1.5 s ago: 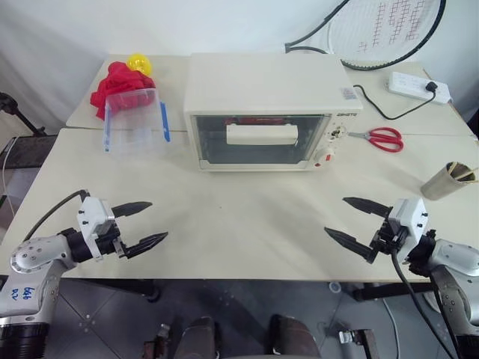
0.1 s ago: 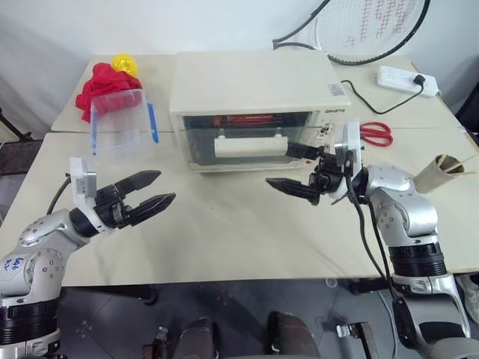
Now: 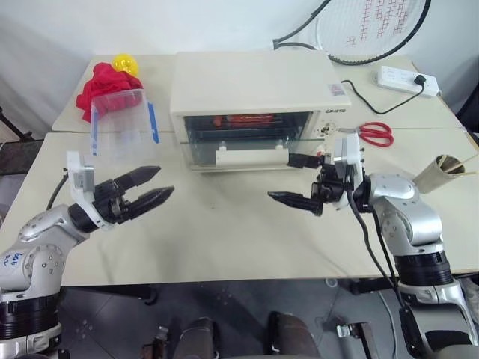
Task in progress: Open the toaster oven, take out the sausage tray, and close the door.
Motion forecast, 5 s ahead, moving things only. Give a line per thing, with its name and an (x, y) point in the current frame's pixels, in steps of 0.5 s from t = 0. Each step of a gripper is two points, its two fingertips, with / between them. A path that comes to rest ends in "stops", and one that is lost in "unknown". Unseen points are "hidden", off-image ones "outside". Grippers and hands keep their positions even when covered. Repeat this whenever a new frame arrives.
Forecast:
white toaster oven: (258, 111) (260, 110) (263, 110) (258, 111) (255, 112) (251, 112) (245, 112) (243, 110) (242, 107) (251, 106) (255, 106)
glass oven door with white handle: (250, 153) (250, 167) (251, 180) (247, 197) (245, 198) (242, 198) (238, 198) (237, 199) (233, 195) (237, 193) (239, 191)
metal baking tray: (247, 116) (249, 116) (251, 115) (247, 116) (244, 116) (240, 116) (235, 116) (234, 117) (232, 124) (237, 147) (244, 166)
red sausage: (219, 114) (221, 114) (223, 114) (219, 114) (216, 114) (213, 115) (207, 115) (205, 115) (207, 122) (215, 147) (222, 166)
red sausage: (250, 119) (252, 119) (254, 118) (250, 119) (247, 119) (244, 119) (238, 118) (238, 119) (238, 130) (246, 157) (255, 175)
left gripper: (161, 168)/(175, 188) (185, 170)/(192, 182) (209, 173)/(210, 176) (216, 199)/(217, 201) (190, 190)/(200, 204) (171, 179)/(189, 199) (167, 173)/(189, 195) (181, 143)/(202, 166) (183, 125)/(201, 146) (183, 127)/(198, 148) (186, 143)/(195, 157)
right gripper: (275, 158)/(267, 193) (284, 176)/(275, 212) (292, 194)/(284, 231) (365, 183)/(340, 215) (257, 139)/(238, 175) (250, 131)/(241, 155) (245, 124)/(242, 135) (244, 126)/(243, 130) (242, 138)/(241, 141) (249, 168)/(249, 172) (258, 185)/(259, 190)

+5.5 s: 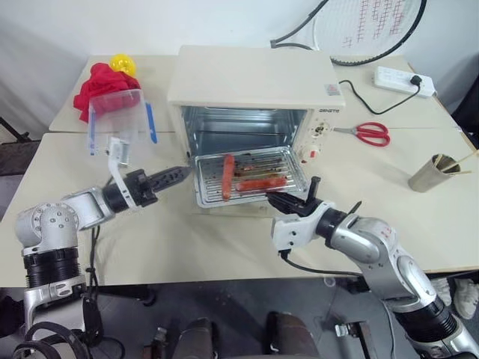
white toaster oven: (255, 105) (255, 105) (258, 105) (261, 106) (257, 107) (259, 107) (259, 107) (260, 107) (260, 107) (263, 107) (265, 107)
glass oven door with white handle: (239, 191) (239, 191) (242, 191) (244, 191) (240, 192) (242, 192) (242, 192) (244, 192) (244, 192) (245, 185) (246, 177)
metal baking tray: (250, 177) (248, 172) (242, 173) (239, 179) (199, 207) (158, 213) (125, 207) (100, 202) (106, 198) (106, 192) (106, 187)
red sausage: (228, 177) (224, 173) (219, 174) (216, 181) (175, 212) (137, 222) (110, 220) (91, 218) (97, 215) (97, 210) (97, 205)
red sausage: (261, 183) (258, 180) (254, 181) (252, 186) (212, 211) (176, 211) (146, 200) (124, 190) (130, 187) (130, 182) (130, 177)
left gripper: (191, 168)/(189, 173) (206, 166)/(203, 172) (212, 176)/(210, 179) (210, 185)/(209, 188) (167, 216)/(166, 220) (131, 227)/(132, 231) (105, 227)/(107, 230) (86, 226)/(89, 228) (91, 223)/(94, 225) (91, 217)/(94, 219) (91, 212)/(94, 214)
right gripper: (266, 194)/(267, 197) (262, 191)/(264, 194) (257, 192)/(260, 196) (257, 197)/(260, 202) (314, 187)/(305, 209) (320, 191)/(311, 211) (306, 199)/(302, 209) (293, 203)/(294, 205) (317, 144)/(317, 147) (310, 157)/(310, 160) (302, 176)/(302, 179)

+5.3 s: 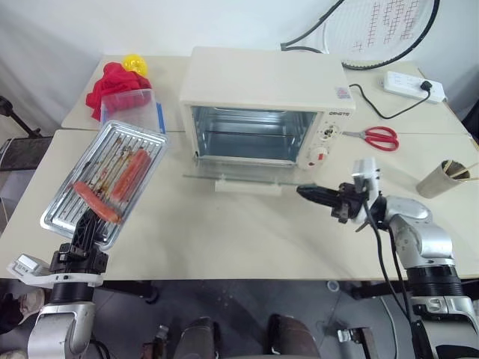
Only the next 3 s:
white toaster oven: (266, 107) (267, 107) (269, 108) (272, 109) (278, 110) (268, 108) (261, 106)
glass oven door with white handle: (246, 172) (253, 140) (257, 135) (259, 136) (264, 136) (255, 135) (249, 135)
metal baking tray: (106, 184) (119, 191) (171, 199) (231, 208) (281, 215) (274, 219) (269, 220)
red sausage: (97, 202) (108, 207) (157, 209) (215, 211) (264, 212) (257, 216) (252, 218)
red sausage: (129, 174) (143, 182) (190, 198) (244, 215) (290, 228) (281, 231) (276, 231)
left gripper: (91, 209)/(94, 212) (100, 214)/(103, 217) (149, 213)/(150, 216) (206, 211)/(206, 214) (255, 208)/(254, 211) (216, 204)/(225, 213) (184, 203)/(195, 223)
right gripper: (296, 188)/(296, 191) (312, 150)/(312, 153) (332, 166)/(324, 178) (354, 195)/(337, 219) (371, 218)/(347, 251) (363, 215)/(341, 248) (356, 211)/(337, 245)

